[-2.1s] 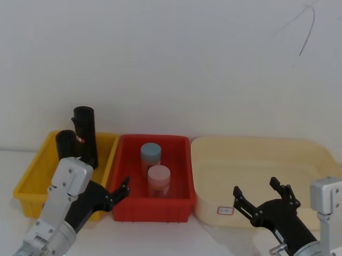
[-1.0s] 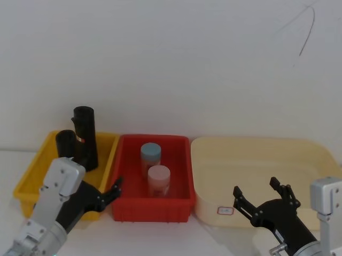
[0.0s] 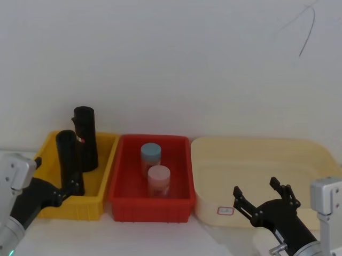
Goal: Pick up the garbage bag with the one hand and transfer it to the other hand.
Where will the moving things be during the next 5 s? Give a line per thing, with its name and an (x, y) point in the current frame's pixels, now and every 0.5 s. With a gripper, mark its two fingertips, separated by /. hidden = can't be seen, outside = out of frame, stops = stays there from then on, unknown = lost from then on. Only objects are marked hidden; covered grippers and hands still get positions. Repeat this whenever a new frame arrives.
black garbage bag roll: (70, 163) (70, 163) (70, 163) (70, 163) (71, 162) (85, 146) (99, 130) (113, 114) (150, 123) (182, 135) (196, 142)
robot's left gripper: (43, 159)/(78, 174) (46, 151)/(80, 166) (52, 143)/(85, 158) (57, 136)/(87, 148) (66, 135)/(83, 142) (68, 124)/(82, 129) (80, 93)/(93, 100) (111, 83)/(124, 91) (149, 91)/(160, 100) (185, 103)/(196, 113) (198, 107)/(208, 117)
robot's right gripper: (234, 189)/(269, 179) (234, 189)/(269, 179) (234, 189)/(269, 179) (234, 189)/(269, 179) (234, 189)/(269, 179) (234, 189)/(269, 179) (234, 189)/(269, 179) (234, 189)/(268, 179) (227, 186)/(262, 173) (222, 185)/(257, 172) (216, 185)/(250, 171)

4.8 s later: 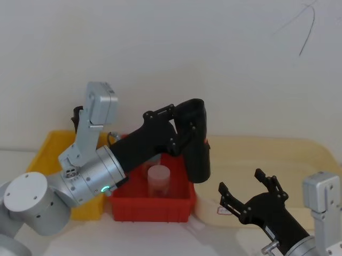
black garbage bag roll: (194, 141) (199, 143) (201, 144) (202, 144) (202, 144) (203, 144) (213, 154) (228, 158) (247, 150) (258, 156) (268, 166)
robot's left gripper: (195, 106)/(205, 116) (201, 108)/(211, 119) (202, 109)/(212, 119) (203, 109)/(213, 119) (203, 109)/(213, 119) (203, 109)/(213, 119) (201, 105)/(217, 123) (196, 101)/(222, 129) stops
robot's right gripper: (219, 185)/(254, 171) (210, 184)/(244, 169) (197, 178)/(231, 161) (188, 173)/(221, 156) (185, 166)/(212, 153) (190, 162)/(210, 153) (193, 161)/(213, 151) (202, 158)/(222, 150) (223, 148)/(244, 142) (250, 135)/(271, 132) (269, 127)/(303, 125)

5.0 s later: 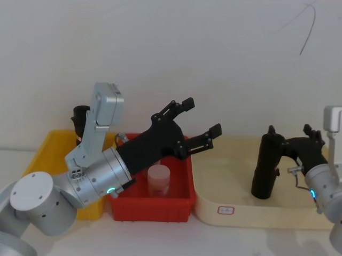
jar with pink lid: (159, 181) (159, 181) (159, 181) (159, 181) (159, 181) (159, 181) (159, 181) (159, 181) (159, 181) (159, 181) (161, 171)
robot's left gripper: (196, 101)/(222, 128) (196, 101)/(222, 129) (196, 101)/(222, 129) (195, 101)/(221, 128) (173, 98)/(201, 124) (130, 96)/(161, 119) (107, 96)/(139, 118) (99, 96)/(132, 117) (97, 96)/(130, 117) stops
robot's right gripper: (269, 127)/(303, 125) (274, 116)/(310, 112) (254, 121)/(289, 114) (215, 144)/(248, 133) (179, 160)/(209, 146) (157, 169)/(186, 153) (147, 174)/(175, 157) (145, 176)/(171, 158) (144, 179)/(169, 160) (144, 183)/(167, 164) (148, 177)/(164, 164)

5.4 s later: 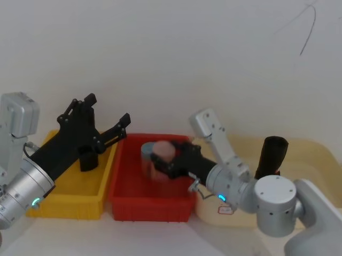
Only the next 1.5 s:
jar with pink lid: (163, 161) (183, 153) (204, 145) (220, 158)
robot's right gripper: (150, 157)/(168, 144) (177, 119)/(196, 107) (192, 139)/(211, 127) (208, 154)/(227, 144)

